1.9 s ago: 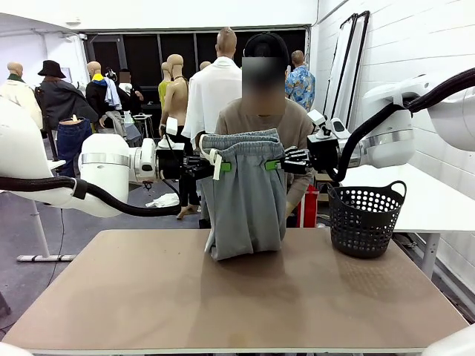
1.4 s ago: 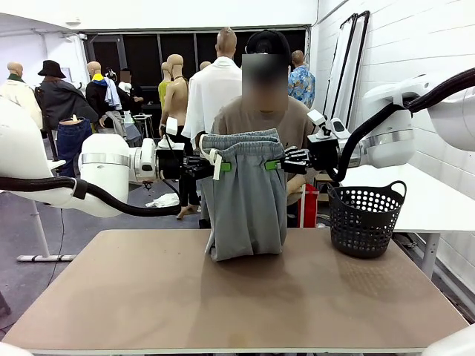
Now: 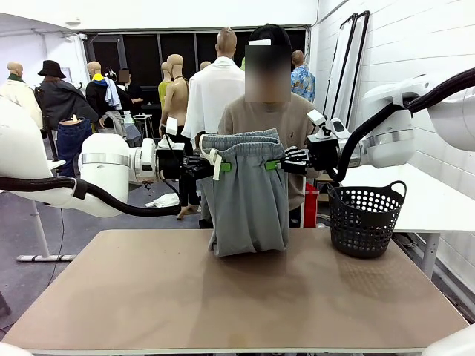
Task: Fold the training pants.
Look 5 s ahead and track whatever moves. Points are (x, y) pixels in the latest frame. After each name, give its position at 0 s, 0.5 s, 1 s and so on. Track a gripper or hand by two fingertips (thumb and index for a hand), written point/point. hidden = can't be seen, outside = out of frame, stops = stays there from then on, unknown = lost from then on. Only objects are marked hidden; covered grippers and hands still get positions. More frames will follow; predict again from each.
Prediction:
hand on the left: (229, 182)/(226, 193) (227, 177)/(226, 187) (224, 169)/(224, 179) (221, 161)/(222, 170) (217, 154)/(220, 162) (212, 139)/(215, 147) (212, 136)/(215, 144) (209, 136)/(211, 144) (212, 134)/(218, 135) (204, 138)/(208, 134) (212, 136)/(214, 134)
hand on the right: (274, 174)/(266, 182) (273, 170)/(265, 179) (273, 165)/(266, 173) (274, 158)/(268, 166) (275, 152)/(270, 159) (277, 138)/(272, 145) (275, 140)/(272, 147) (275, 139)/(272, 145) (271, 131)/(265, 129) (271, 132)/(270, 131) (267, 132)/(268, 145)

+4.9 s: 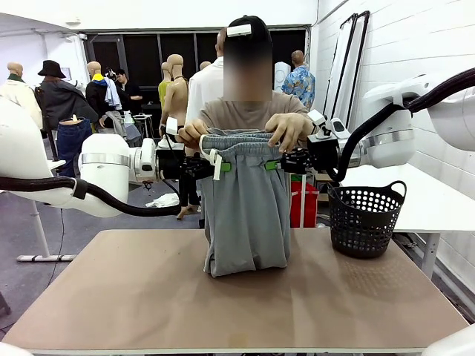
hand on the left: (203, 139)/(208, 134) (245, 125)/(239, 132) (257, 130)/(250, 143) (260, 133)/(251, 150) (267, 130)/(250, 150) (271, 129)/(249, 150) (272, 129)/(249, 150) (272, 129)/(249, 150) (270, 128)/(248, 149) stops
hand on the right: (267, 132)/(270, 145) (265, 133)/(261, 148) (263, 134)/(258, 147) (261, 132)/(258, 147) (270, 119)/(274, 117) (294, 169)/(299, 166) (312, 212)/(317, 217) (308, 219)/(311, 225) (303, 223)/(307, 229) stops

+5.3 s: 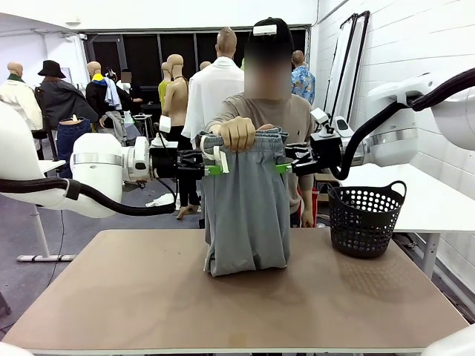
hand on the left: (272, 127)/(249, 148) (269, 128)/(247, 149) (268, 126)/(247, 151) (269, 129)/(248, 150) (270, 132)/(248, 149) (271, 133)/(249, 150) (272, 133)/(249, 151) (272, 135)/(251, 152) (276, 135)/(254, 152) stops
robot's left gripper: (221, 170)/(220, 158) (206, 170)/(204, 158) (200, 169)/(197, 157) (200, 168)/(196, 156) (201, 168)/(196, 156) (203, 169)/(198, 157) (206, 169)/(201, 158) (208, 172)/(204, 160) (213, 169)/(208, 158) (220, 167)/(215, 155) (225, 170)/(222, 158)
robot's right gripper: (271, 157)/(275, 169) (282, 153)/(285, 165) (294, 151)/(296, 162) (292, 153)/(293, 165) (288, 154)/(289, 165) (285, 156)/(286, 166) (282, 158)/(284, 168) (280, 159)/(282, 168) (276, 162)/(279, 172) stops

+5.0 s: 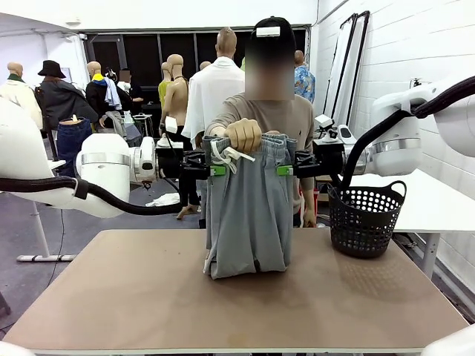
hand on the left: (278, 133)/(256, 150) (278, 131)/(255, 148) (275, 130)/(252, 146) (266, 122)/(249, 143) (266, 123)/(250, 142) (266, 123)/(251, 141) stops
robot's left gripper: (225, 170)/(222, 158) (228, 168)/(226, 156) (229, 169)/(227, 157) (220, 172)/(221, 159) (220, 175)/(222, 161) (222, 173)/(223, 160) (229, 172)/(226, 159) (233, 168)/(230, 156) (236, 164)/(234, 155) (238, 162)/(237, 158) (236, 160)/(235, 159)
robot's right gripper: (273, 160)/(277, 170) (268, 159)/(272, 169) (264, 155)/(268, 164) (265, 153)/(270, 161) (267, 157)/(274, 163) (266, 158)/(272, 164) (265, 159)/(270, 166) (264, 157)/(269, 163) (260, 158)/(263, 162) stops

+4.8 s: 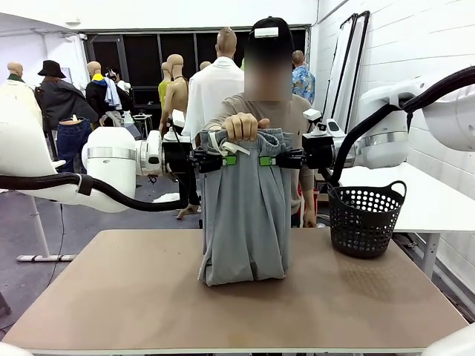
black perforated basket: (364, 220) (364, 220) (364, 220) (364, 220) (364, 220) (364, 220) (364, 220) (364, 220) (363, 219) (359, 205) (371, 173)
hand on the left: (268, 122)/(253, 139) (268, 123)/(253, 140) (267, 122)/(254, 137) (271, 121)/(260, 132) (263, 143)/(255, 150) (240, 186)/(233, 195) (230, 211)/(225, 222) (225, 214)/(221, 225) (223, 215)/(219, 226) (223, 215)/(220, 226) (227, 212)/(224, 224)
hand on the right: (304, 224)/(308, 231) (304, 224)/(308, 231) (304, 224)/(308, 231) (305, 224)/(308, 230) (304, 223)/(307, 230) (302, 223)/(305, 229) (313, 212)/(314, 220) (340, 186)/(336, 195) (343, 182)/(351, 185) (343, 174)/(347, 180) (347, 151)/(355, 158)

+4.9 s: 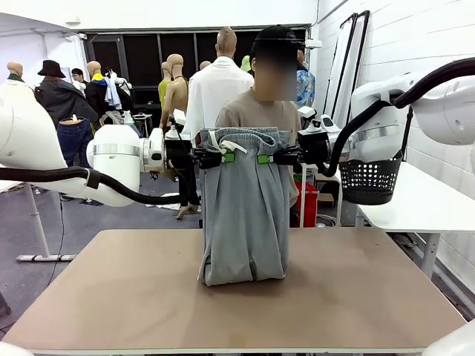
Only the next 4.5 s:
grey training pants: (244, 205) (242, 202) (242, 201) (242, 200) (239, 186) (238, 180) (240, 186) (240, 195) (239, 208) (240, 214)
black perforated basket: (369, 174) (379, 169) (383, 172) (384, 177) stops
hand on the left: (226, 213)/(223, 225) (230, 211)/(227, 223) (232, 210)/(229, 222) (234, 209)/(231, 221) (233, 209)/(230, 221) (229, 209)/(226, 221) (224, 209)/(222, 221) (217, 207)/(216, 219) (211, 202)/(212, 214) (212, 199)/(215, 211)
hand on the right: (346, 151)/(354, 156) (350, 154)/(357, 166) (354, 156)/(358, 171) (358, 157)/(358, 176) (330, 202)/(325, 211) (307, 210)/(301, 219) (278, 206)/(273, 216) (272, 201)/(270, 212) (282, 200)/(286, 208) (275, 197)/(272, 207)
robot's left gripper: (234, 158)/(234, 156) (231, 149)/(231, 148) (233, 150)/(232, 149) (233, 147)/(232, 146) (234, 132)/(233, 131) (233, 122)/(232, 121) (234, 138)/(233, 137) (232, 153)/(232, 152) (229, 172)/(228, 172) (230, 181)/(230, 181)
robot's right gripper: (258, 158)/(258, 159) (253, 151)/(253, 152) (254, 152)/(254, 153) (252, 148)/(252, 149) (250, 133)/(250, 135) (245, 123)/(245, 125) (245, 141)/(245, 142) (246, 156)/(246, 157) (247, 174)/(247, 174) (250, 183)/(250, 184)

